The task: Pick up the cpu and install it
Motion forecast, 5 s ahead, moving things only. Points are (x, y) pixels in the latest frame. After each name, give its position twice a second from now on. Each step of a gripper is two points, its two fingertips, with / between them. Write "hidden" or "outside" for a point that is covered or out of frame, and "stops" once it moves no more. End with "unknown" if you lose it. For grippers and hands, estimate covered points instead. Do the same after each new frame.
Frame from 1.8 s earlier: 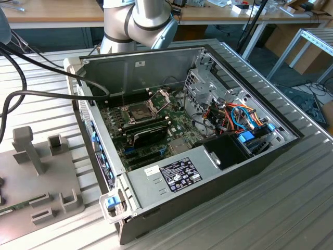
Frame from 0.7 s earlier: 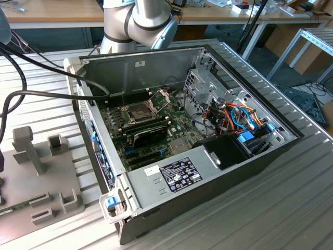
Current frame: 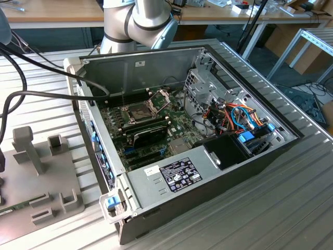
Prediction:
gripper: (2, 181)/outside (3, 182)/outside (5, 184)/outside (5, 185)/outside (5, 186)/outside stops

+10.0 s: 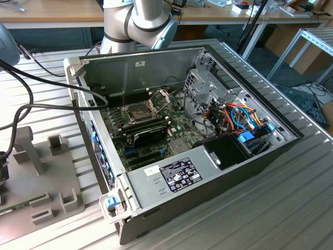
gripper: (6, 188)/outside (6, 188)/outside (5, 188)/outside (6, 188)/outside (4, 189)/outside (4, 189)/outside (4, 189)/outside (4, 188)/outside (2, 187)/outside (1, 186)/outside outside

